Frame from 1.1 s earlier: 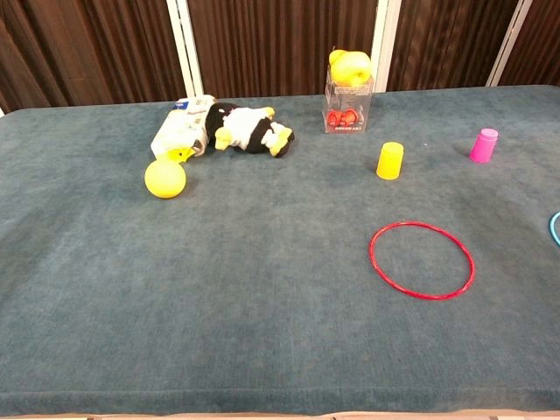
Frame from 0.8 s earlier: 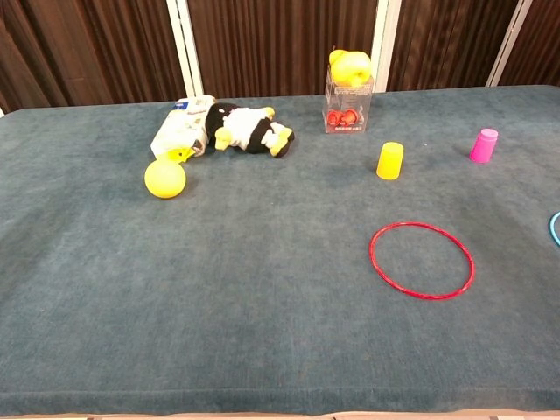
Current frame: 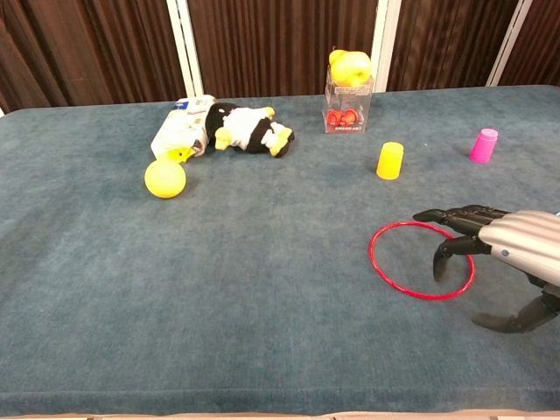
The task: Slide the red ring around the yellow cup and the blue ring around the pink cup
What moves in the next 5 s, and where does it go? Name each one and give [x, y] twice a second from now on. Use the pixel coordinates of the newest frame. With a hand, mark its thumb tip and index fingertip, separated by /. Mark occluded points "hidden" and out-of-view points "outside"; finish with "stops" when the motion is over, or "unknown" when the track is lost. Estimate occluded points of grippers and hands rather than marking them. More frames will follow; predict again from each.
red ring: [422, 260] [422, 260] [422, 260] [425, 258] [429, 231] [428, 160] [410, 143] [403, 159] [407, 164] stops
five-fingered robot hand: [474, 318]/[437, 279] [457, 297]/[444, 286] [456, 301]/[447, 291] [456, 304]/[452, 297] [457, 281]/[455, 275] [448, 207]/[445, 201] [427, 173]/[421, 165] [458, 184]/[437, 162] [497, 192]/[465, 157] outside outside

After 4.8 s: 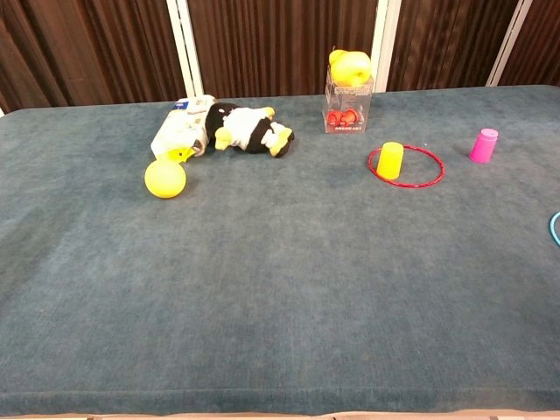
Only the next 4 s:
blue ring: [558, 238] [558, 238] [558, 238] [558, 241] hidden [558, 205] [541, 130] [497, 139] [482, 161]
five-fingered robot hand: outside outside outside outside outside outside [551, 172]/[550, 164] [521, 166]/[513, 155] [543, 160]/[517, 131]

